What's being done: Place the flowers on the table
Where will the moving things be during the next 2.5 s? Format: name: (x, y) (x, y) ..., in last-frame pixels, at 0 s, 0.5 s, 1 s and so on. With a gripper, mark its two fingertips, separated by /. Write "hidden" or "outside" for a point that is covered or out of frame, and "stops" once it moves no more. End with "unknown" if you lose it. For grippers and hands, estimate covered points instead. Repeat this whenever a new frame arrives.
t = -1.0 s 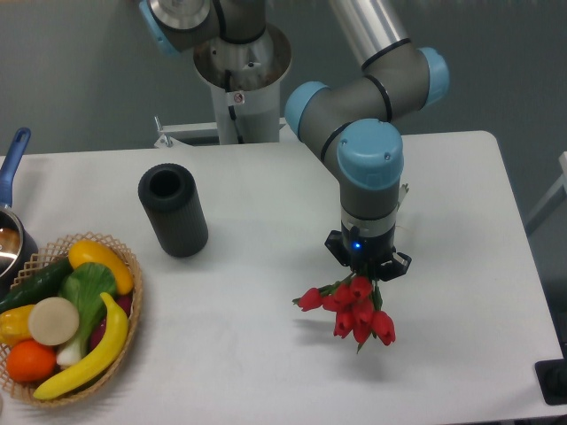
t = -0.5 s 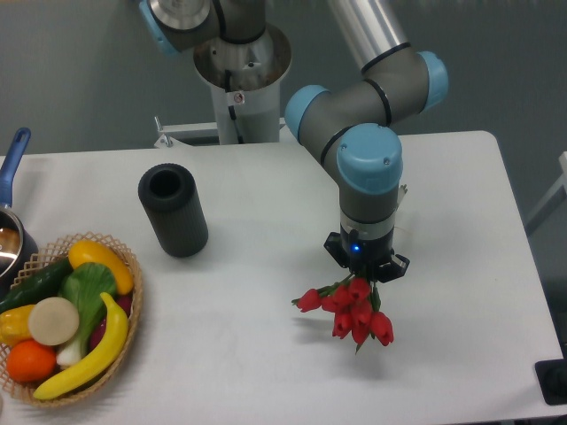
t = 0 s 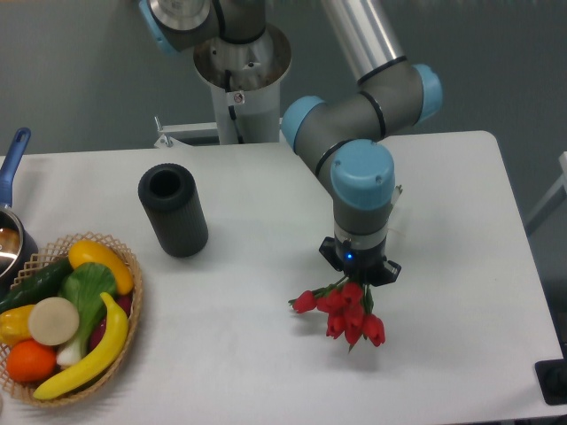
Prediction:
bunch of red tulips: (355, 285) (339, 308) (320, 320) (305, 328) (300, 331) (300, 331)
black robot gripper: (351, 278)/(365, 284) (334, 301)/(348, 308) (309, 310)/(332, 322) (280, 314)/(322, 337) (291, 306)/(341, 331) (323, 279)/(374, 302)

